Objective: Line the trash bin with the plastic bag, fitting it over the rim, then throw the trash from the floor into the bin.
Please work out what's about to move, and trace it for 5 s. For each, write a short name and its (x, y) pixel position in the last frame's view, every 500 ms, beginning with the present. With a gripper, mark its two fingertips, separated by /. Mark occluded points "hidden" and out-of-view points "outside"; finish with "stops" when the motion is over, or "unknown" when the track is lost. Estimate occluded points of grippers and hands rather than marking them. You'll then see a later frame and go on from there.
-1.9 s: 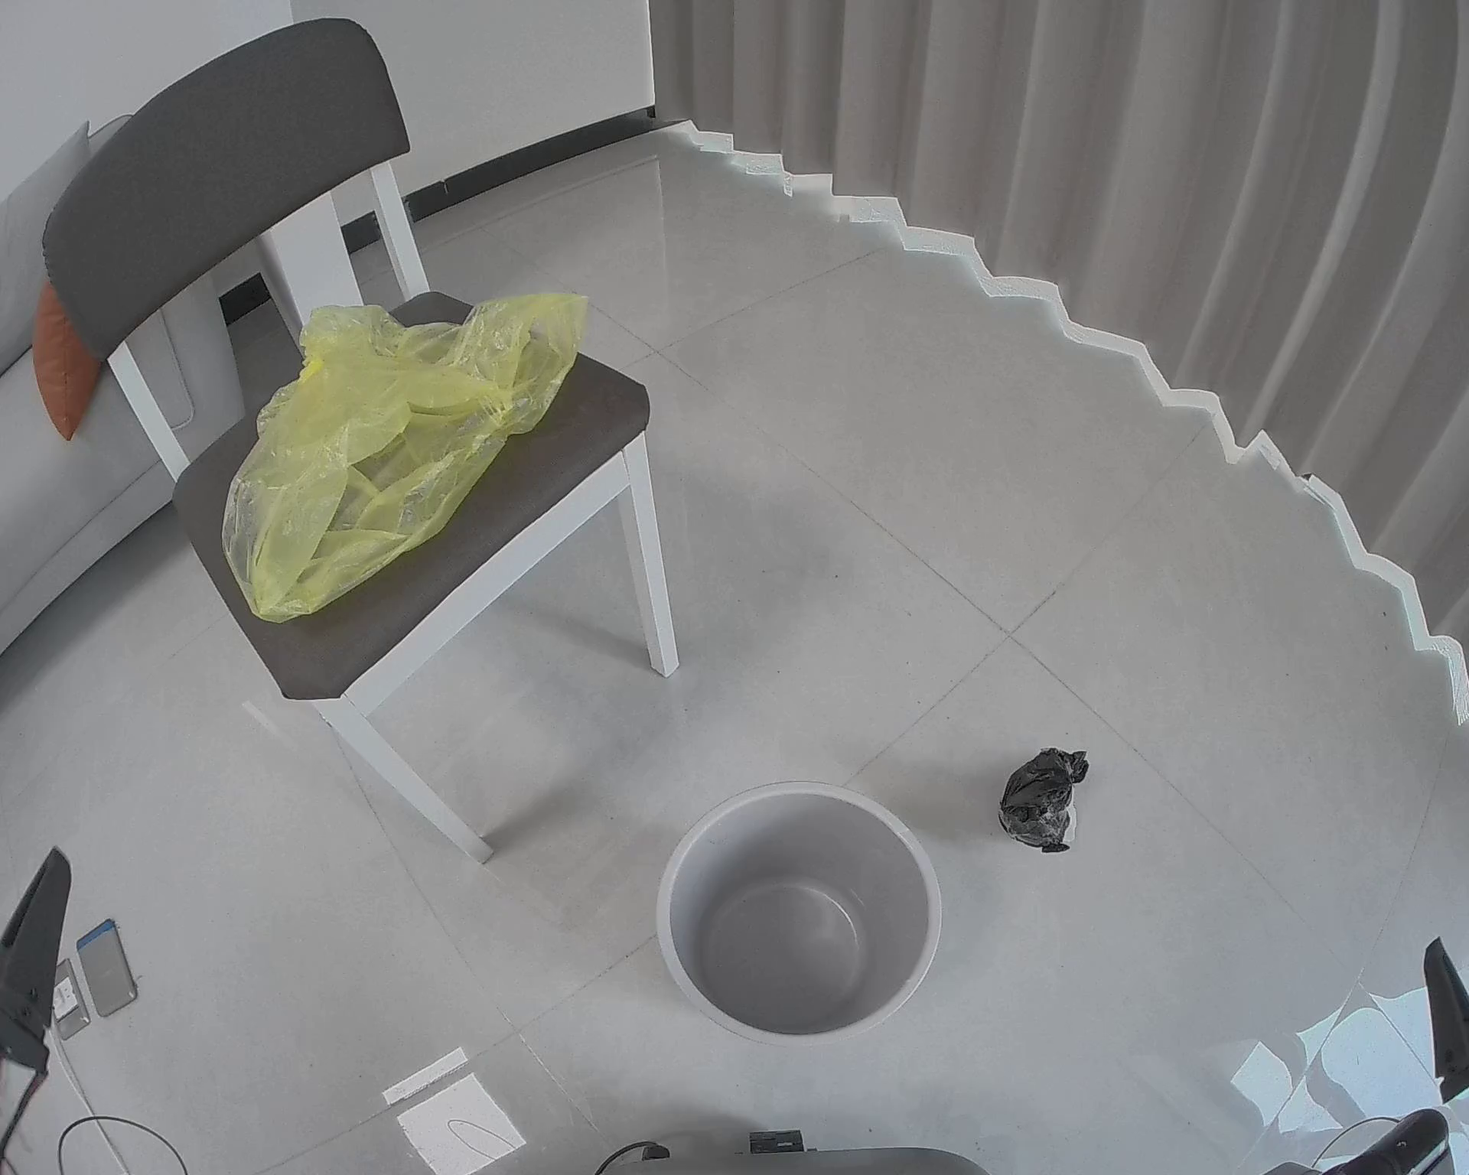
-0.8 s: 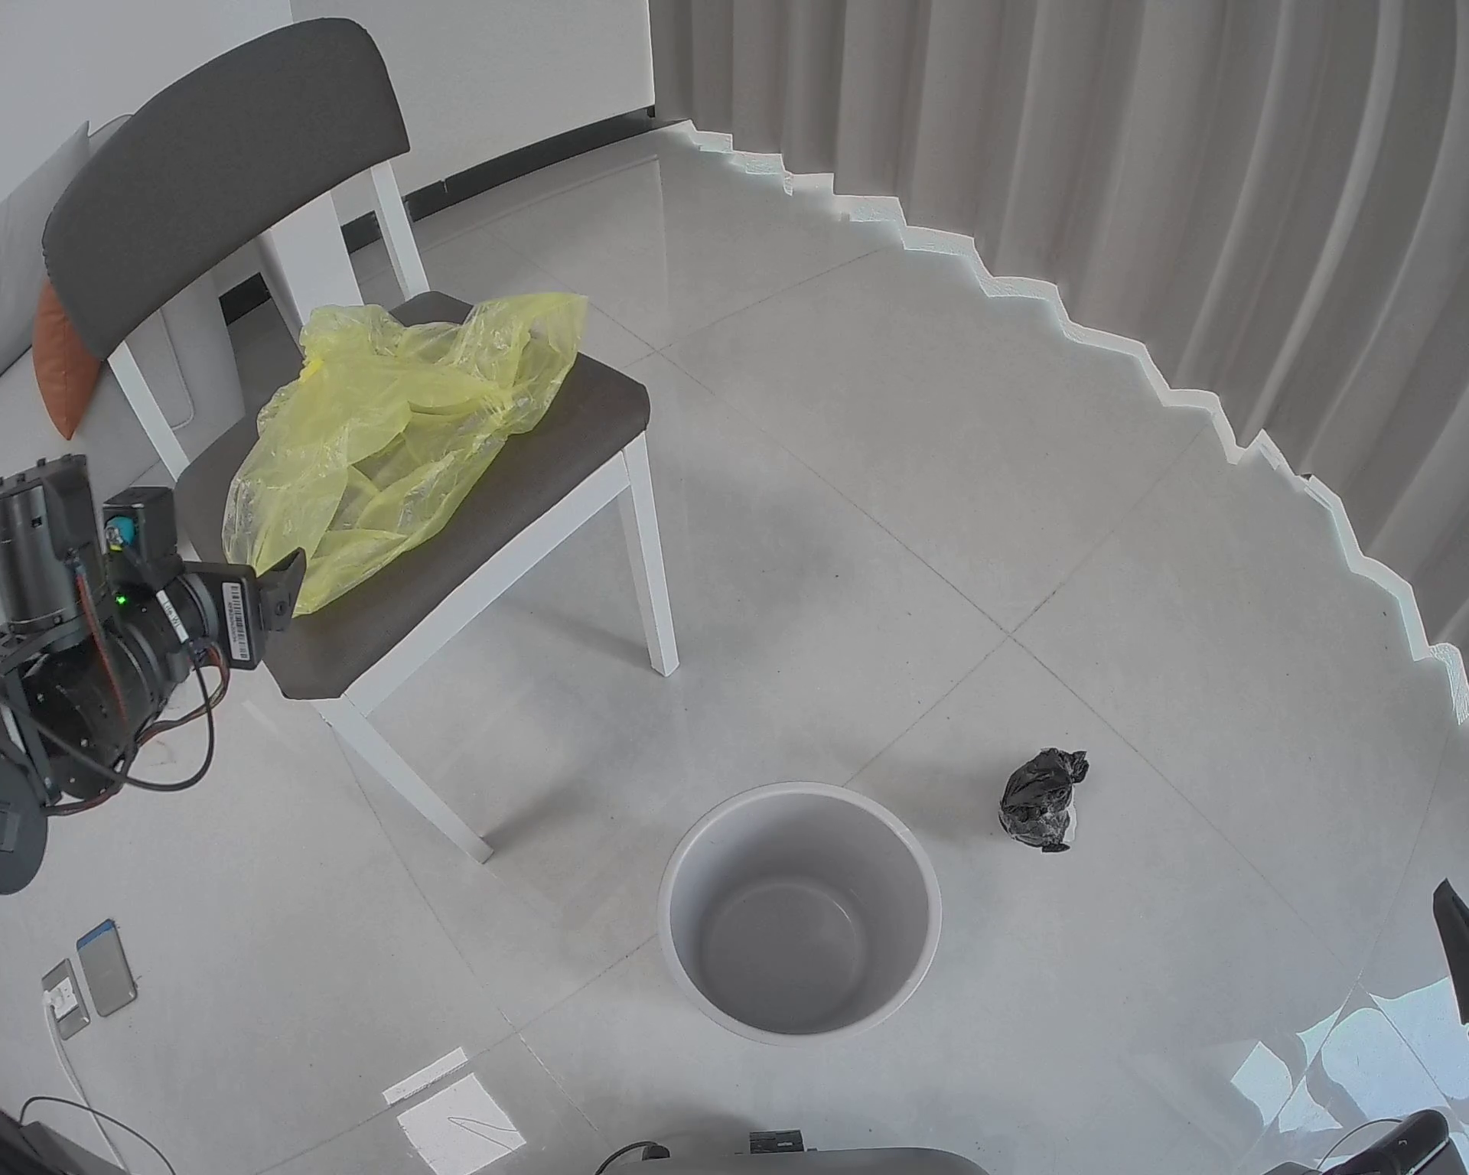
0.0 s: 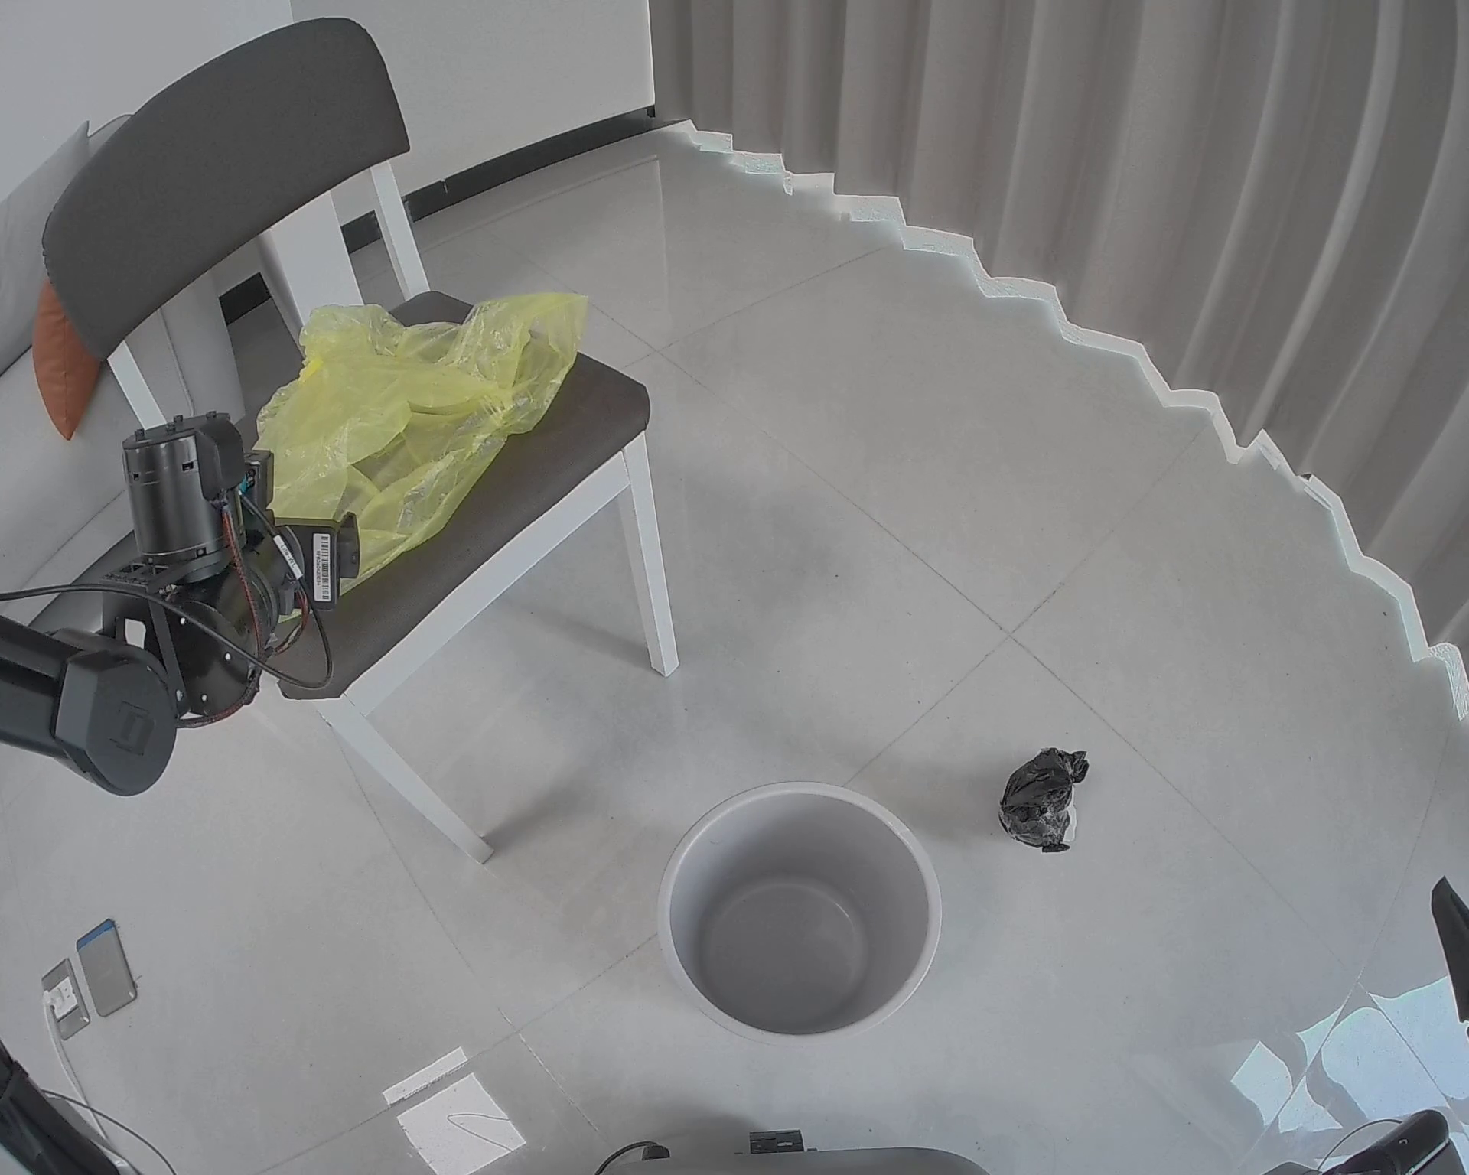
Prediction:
yellow plastic bag: (390, 445) (390, 445) (438, 429) (533, 423) (578, 443) (643, 526) (698, 564) (702, 552) (710, 514) (712, 524) (711, 558)
robot's left gripper: (231, 523)/(350, 531) (286, 517)/(292, 517) (375, 445)/(381, 447) (421, 345)/(428, 351) (429, 302)/(435, 312) (496, 375)/(502, 388) (546, 409)/(552, 423) (544, 298)/(551, 311) (560, 262)/(567, 275) (562, 262)/(569, 274) (536, 320)/(545, 326)
robot's right gripper: (1444, 877)/outside (1436, 887)/outside outside (1372, 461)/(1426, 440) (1197, 435)/(1271, 429) (1099, 419)/(1184, 417) (1059, 485)/(1143, 472) (1035, 626)/(1120, 591) (965, 622)/(1056, 587) (1013, 620)/(1018, 618) (1036, 633)/(1040, 631)

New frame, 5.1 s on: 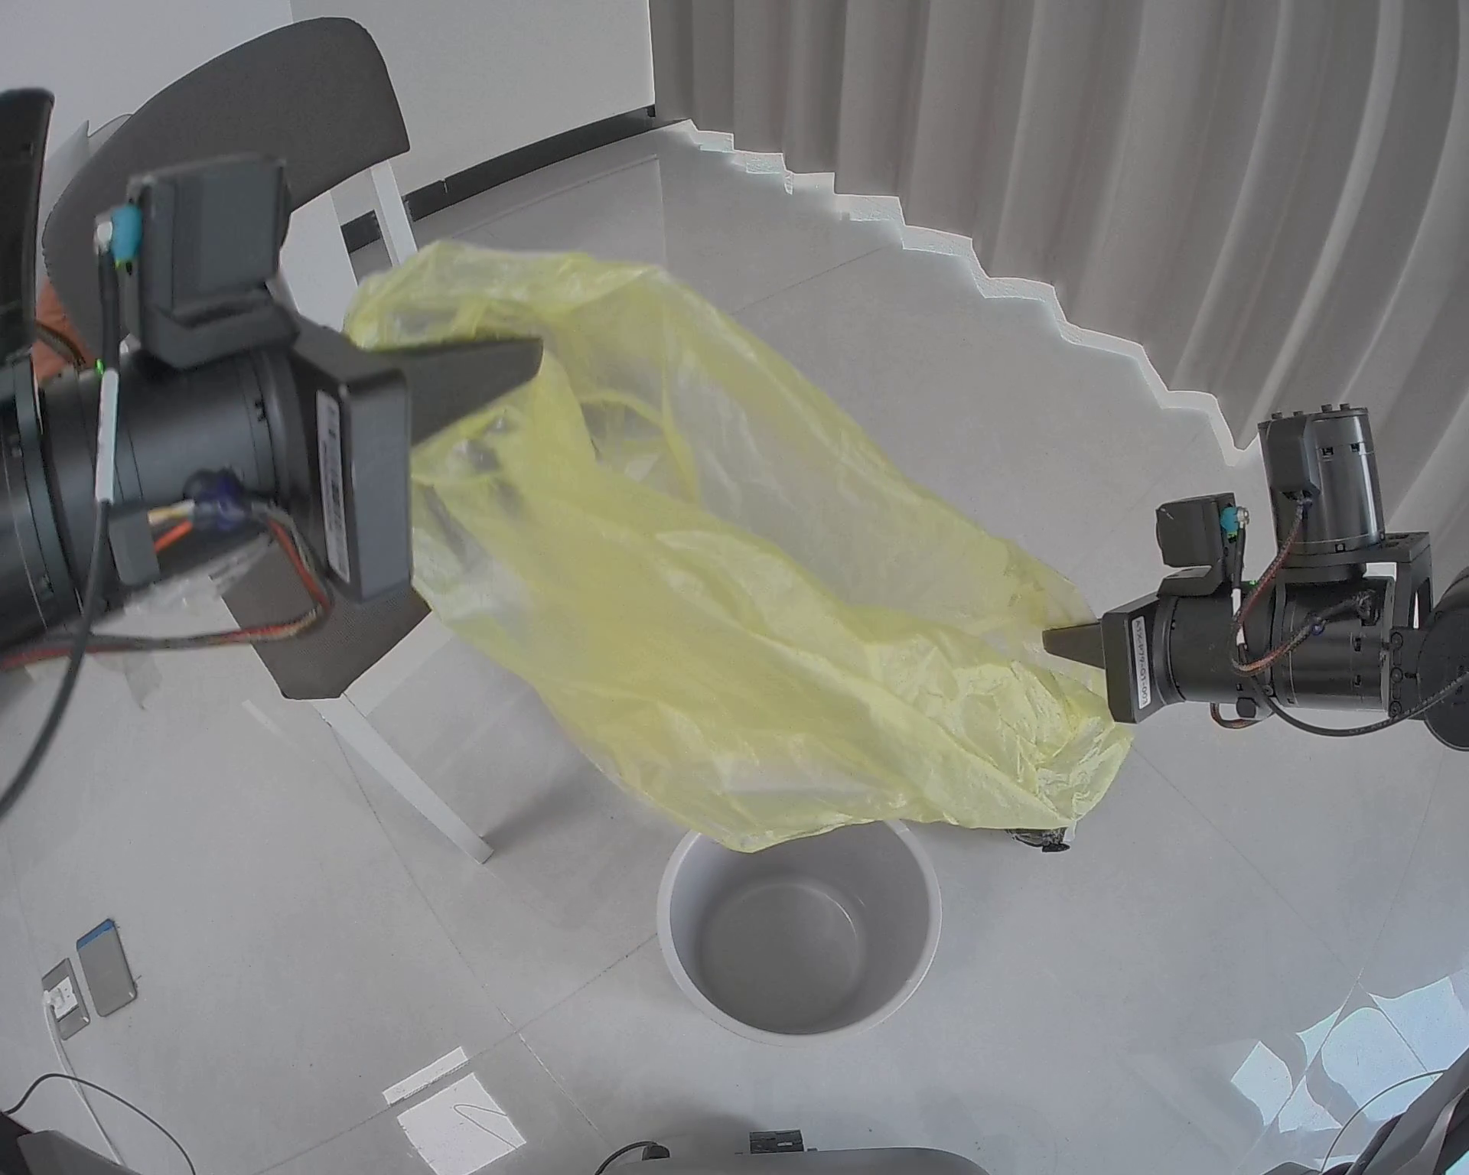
yellow plastic bag: (709, 571) (771, 744) (822, 897) (826, 919) (826, 941) (833, 980) (845, 1019) (832, 997) (820, 975) (810, 961) (802, 951)
robot's left gripper: (528, 371)/(537, 375) (554, 661)/(563, 665) (643, 836)/(651, 839) (675, 893)/(683, 896) (646, 938)/(653, 940) (651, 1017)/(657, 1019) (676, 1045)/(682, 1047) (634, 989)/(640, 990) (620, 1004)/(626, 1006) (618, 964)/(624, 965) (618, 926)/(624, 926)
robot's right gripper: (1049, 637)/(1054, 636) (1066, 662)/(1071, 660) (1032, 755)/(1037, 752) (1030, 786)/(1034, 784) (1026, 816)/(1031, 814) (1043, 853)/(1048, 850) (1046, 905)/(1051, 903) (1013, 849)/(1017, 847) (1013, 873)/(1017, 871) (994, 842)/(998, 840) (977, 878)/(1068, 839)

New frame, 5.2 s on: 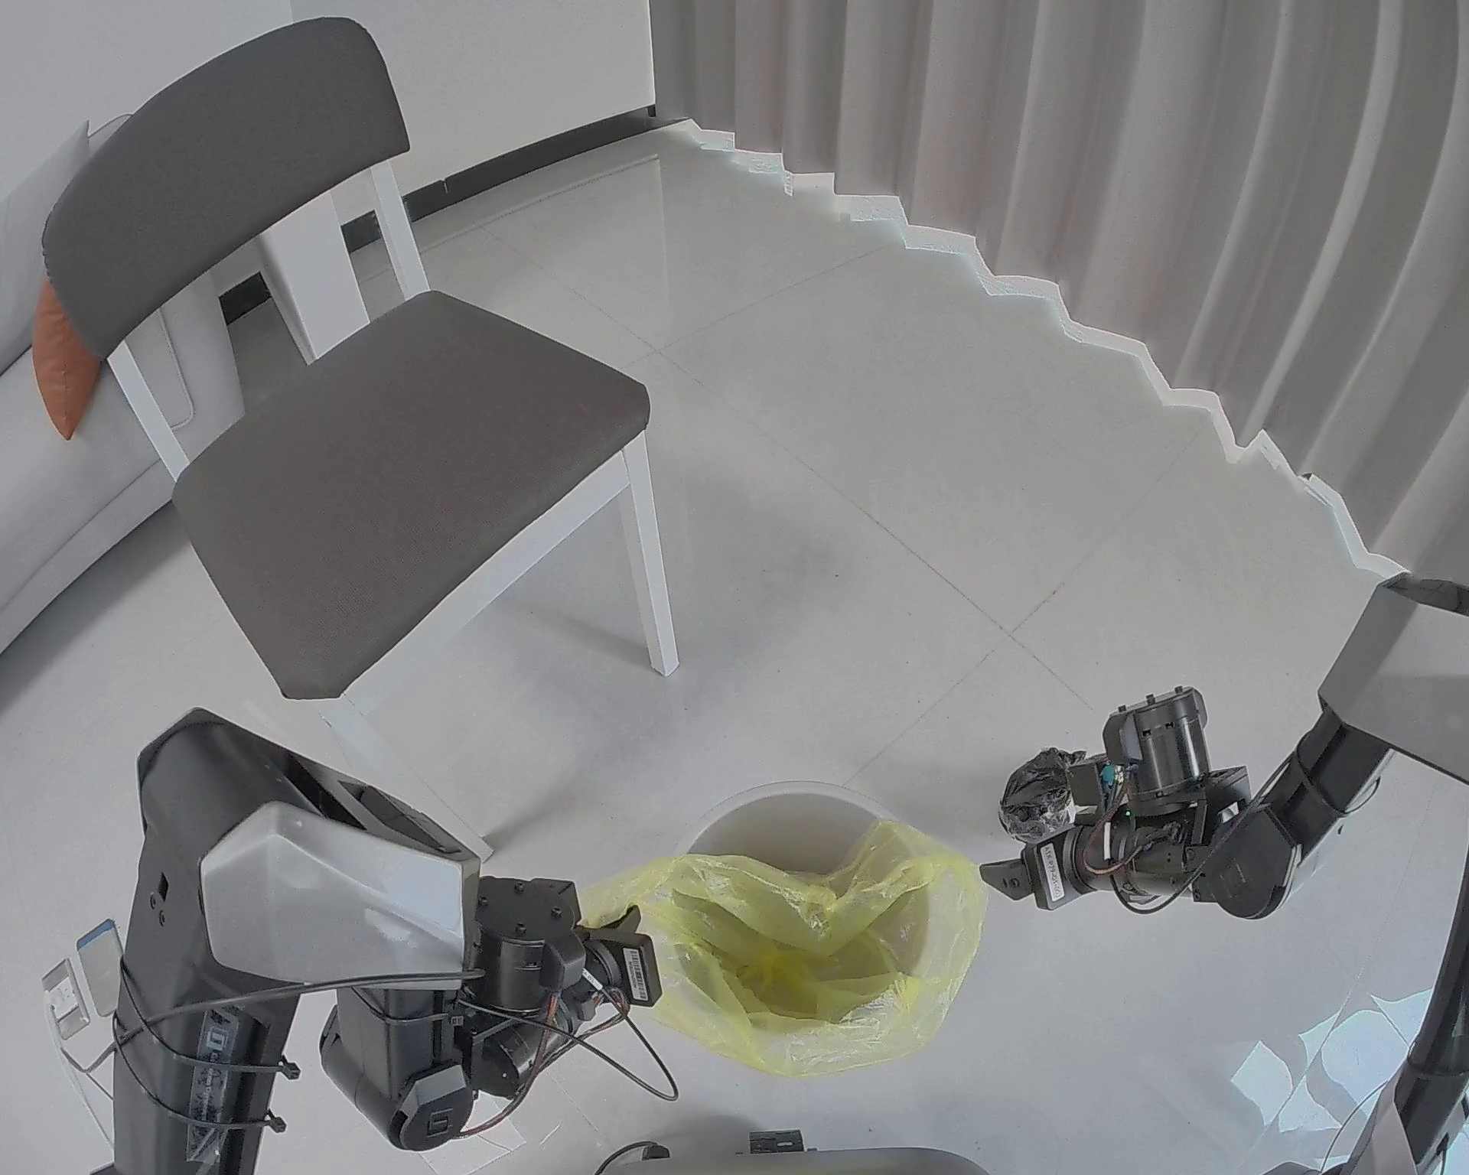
robot's left gripper: (631, 915)/(637, 916) (570, 905)/(679, 914) (504, 920)/(612, 925) (527, 888)/(630, 906) (518, 882)/(623, 896) (493, 902)/(606, 919) (512, 854)/(634, 881) (506, 820)/(631, 853) (500, 818)/(627, 849) (491, 819)/(619, 849) (480, 824)/(610, 854)
robot's right gripper: (987, 867)/(1079, 828) (988, 839)/(1084, 795) (973, 841)/(1071, 792) (958, 854)/(1057, 799) (944, 858)/(1042, 801) (888, 892)/(983, 807) (830, 920)/(917, 820) (781, 908)/(854, 813) (767, 925)/(835, 833) (750, 960)/(815, 862) (763, 936)/(805, 874)

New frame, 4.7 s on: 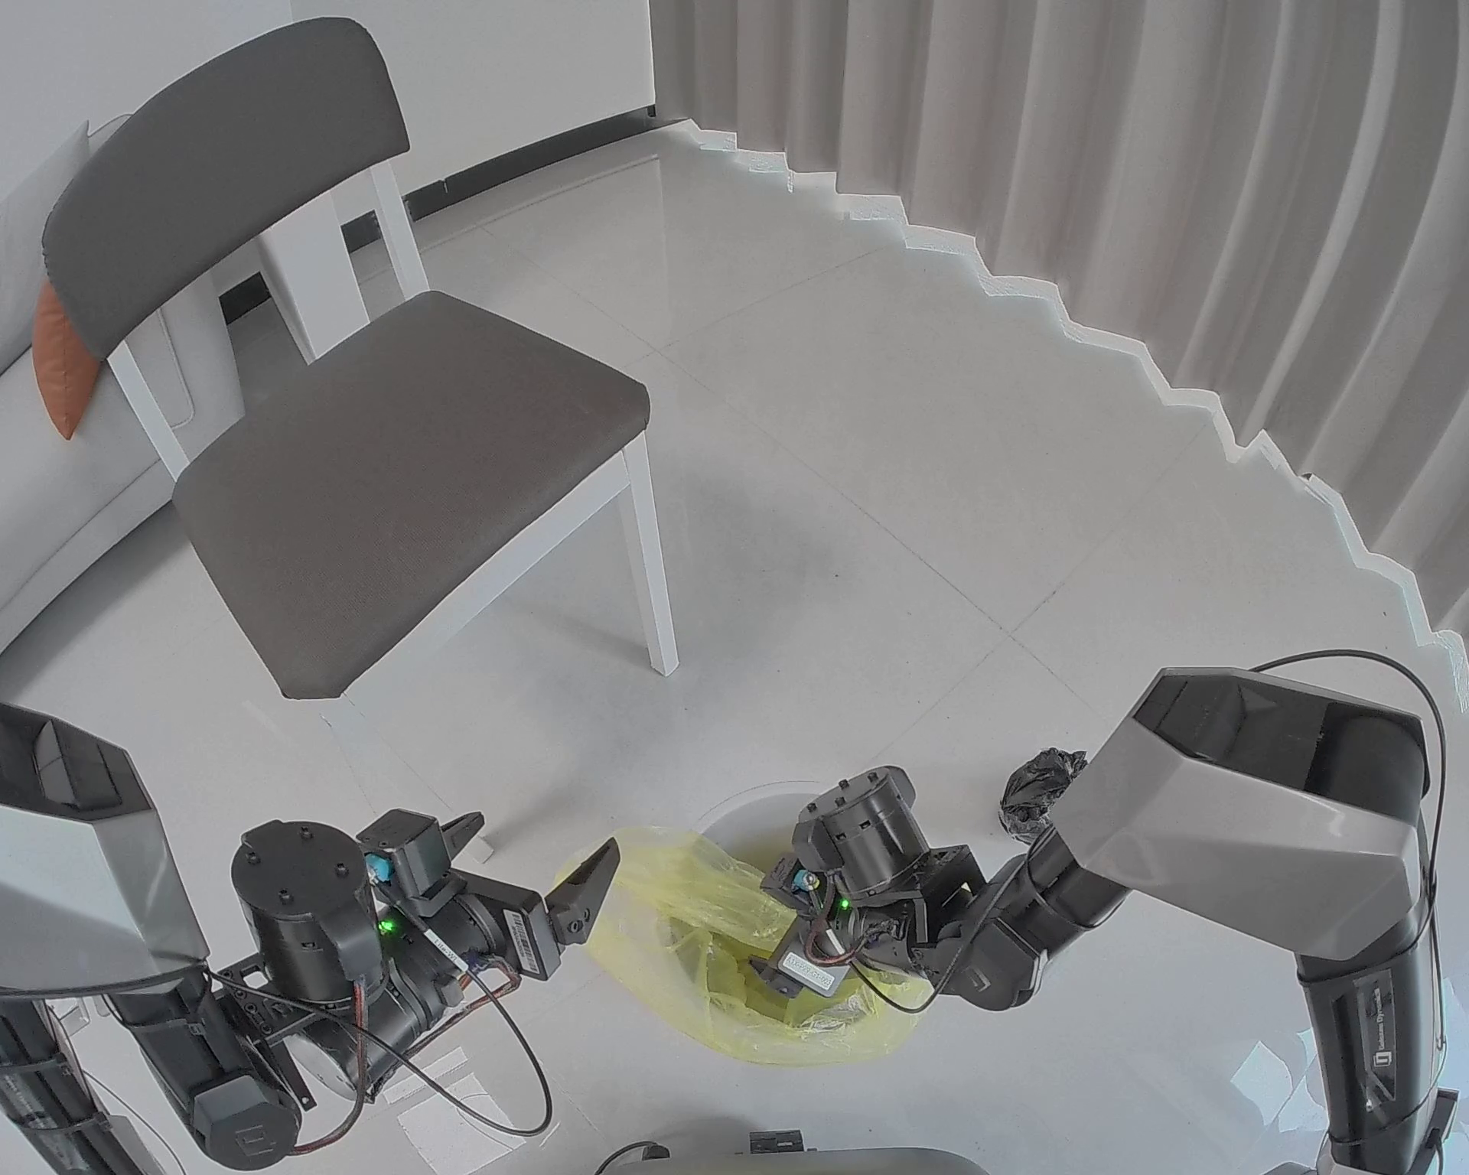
yellow plastic bag: (774, 941) (774, 932) (778, 913) (783, 893) (778, 895) (778, 904) stops
robot's left gripper: (485, 825)/(614, 855) (481, 829)/(611, 858) (462, 845)/(592, 874) (460, 862)/(592, 891) (466, 880)/(597, 909) (468, 881)/(600, 911) (476, 843)/(606, 860) (540, 826)/(660, 846) (556, 796)/(662, 811) (576, 788)/(675, 802) (583, 797)/(677, 815)
robot's right gripper: (754, 954)/(818, 859) (783, 908)/(787, 902) (803, 795)/(806, 790) (810, 715)/(813, 710) (814, 722)/(817, 717) (794, 764)/(847, 687) (828, 747)/(894, 657) (923, 713)/(1013, 657) (993, 734)/(1085, 685) (1011, 739)/(1103, 689) (1002, 759)/(1094, 706)

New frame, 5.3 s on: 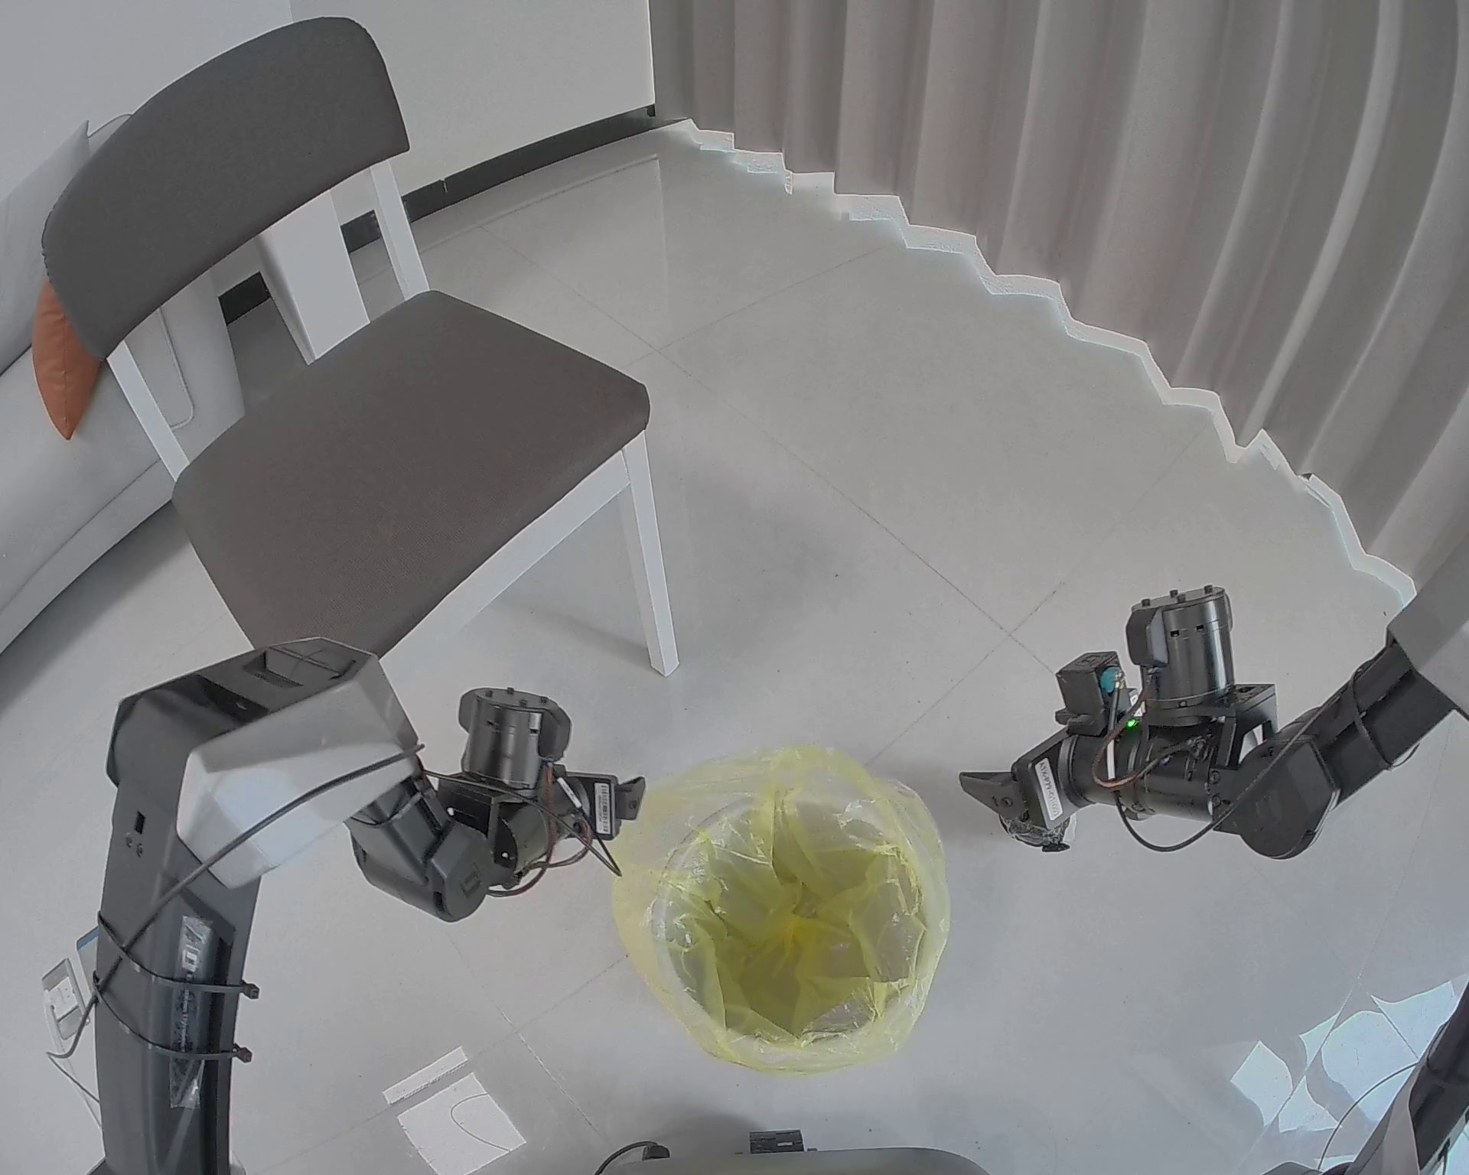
yellow plastic bag: (783, 909) (783, 909) (783, 912) (783, 917) (786, 922) (791, 928) (796, 933) stops
robot's left gripper: (544, 781)/(640, 790) (483, 767)/(580, 771) (487, 792)/(586, 800) (519, 807)/(620, 820) (551, 822)/(652, 838) (585, 828)/(680, 848) (548, 810)/(641, 823) (495, 795)/(590, 805) stops
robot's right gripper: (967, 773)/(1058, 718) (897, 809)/(984, 752) (884, 812)/(967, 760) (891, 826)/(971, 778) (891, 840)/(969, 792) (908, 834)/(986, 786) (940, 815)/(1018, 769) (922, 794)/(1001, 745) (887, 807)/(964, 757) (906, 815)/(979, 763) (1012, 778)/(1086, 725)

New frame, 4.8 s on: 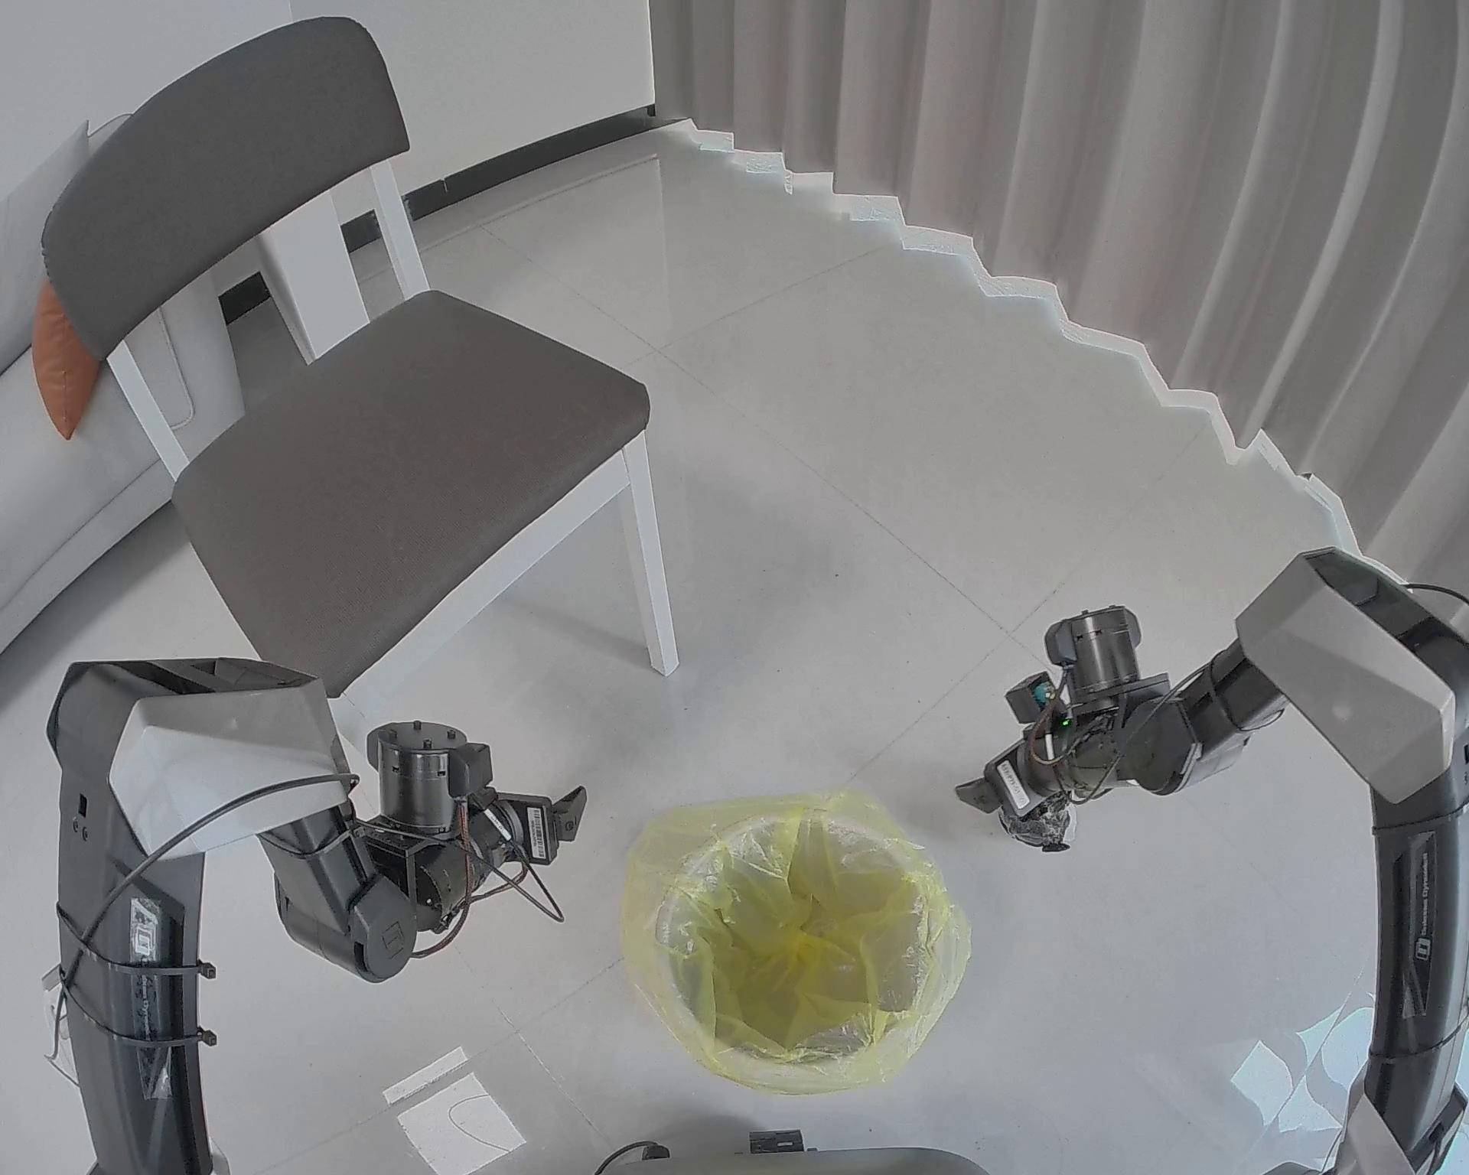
crumpled black trash: (1042, 799) (1042, 799) (1042, 799) (1042, 800) (1017, 816) (953, 853) (890, 891) (841, 933) (813, 981) (795, 1008) (778, 962)
robot's left gripper: (484, 788)/(582, 799) (480, 801)/(579, 814) (470, 822)/(570, 837) (467, 822)/(567, 837) (467, 827)/(567, 843) (468, 801)/(571, 817) (461, 807)/(568, 826) (459, 804)/(568, 824) (451, 791)/(562, 811) (449, 796)/(560, 816) (435, 808)/(546, 828)
robot's right gripper: (962, 787)/(1037, 736) (1045, 768)/(1116, 716) (1030, 782)/(1097, 734) (1036, 777)/(1063, 758) (1059, 761)/(1063, 759) (1045, 687)/(1049, 684) (907, 826)/(911, 819) (848, 900)/(852, 894) (798, 960)/(801, 954) (819, 1012)/(822, 1007) (789, 941)/(792, 937)

